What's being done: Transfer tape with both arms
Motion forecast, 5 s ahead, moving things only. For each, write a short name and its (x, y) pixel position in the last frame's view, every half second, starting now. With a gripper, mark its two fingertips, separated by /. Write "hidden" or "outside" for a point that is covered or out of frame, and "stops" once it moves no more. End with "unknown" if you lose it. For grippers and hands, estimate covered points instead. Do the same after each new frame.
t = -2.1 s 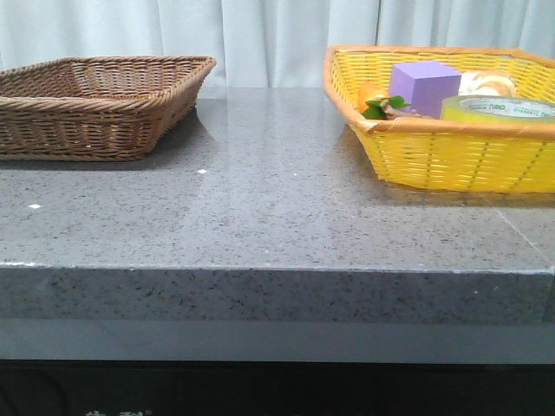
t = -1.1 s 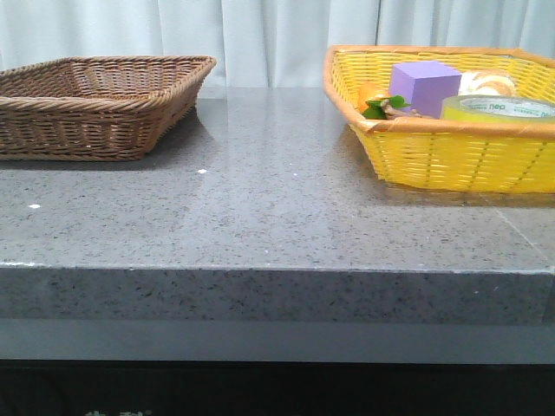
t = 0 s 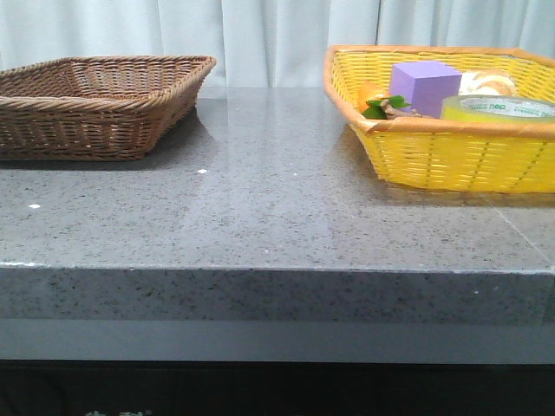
yellow tape roll: (501, 130) (501, 130) (501, 130) (501, 130) (501, 130) (501, 130) (500, 96) (497, 38) (366, 30) (256, 100) (252, 150)
robot's right gripper: outside outside outside outside (539, 48)/outside (500, 107)/(538, 105) (509, 126)/(526, 125) (514, 33)/(530, 33) (366, 2)/(381, 3) (260, 92)/(275, 90) (261, 131)/(280, 123)

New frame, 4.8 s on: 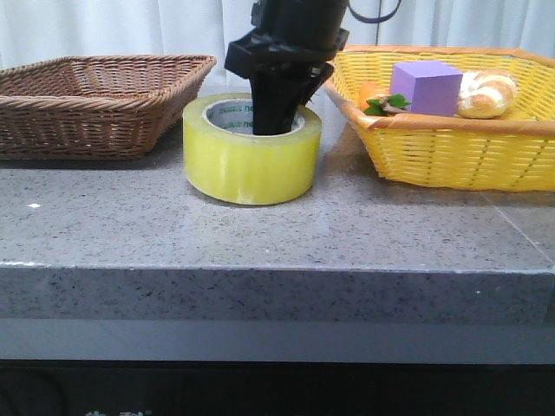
yellow tape roll: (251, 149) (254, 152) (256, 155) (258, 159) (258, 159) (258, 159) (258, 159) (258, 159) (258, 159) (243, 158) (205, 77)
robot's left gripper: outside outside outside outside outside outside (211, 22)/(228, 42) (263, 134)/(275, 156) (258, 170)/(267, 191) (252, 177)/(256, 185) (282, 65)/(291, 70)
robot's right gripper: (265, 129)/(279, 124) (249, 103)/(279, 93) outside outside stops

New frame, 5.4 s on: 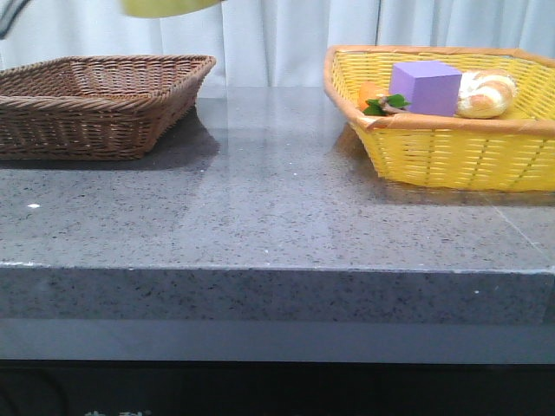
yellow tape roll: (172, 0) (141, 39) (110, 78) (92, 101) stops
robot's left gripper: outside (107, 53)/(119, 54) (109, 91)/(134, 94) outside outside stops

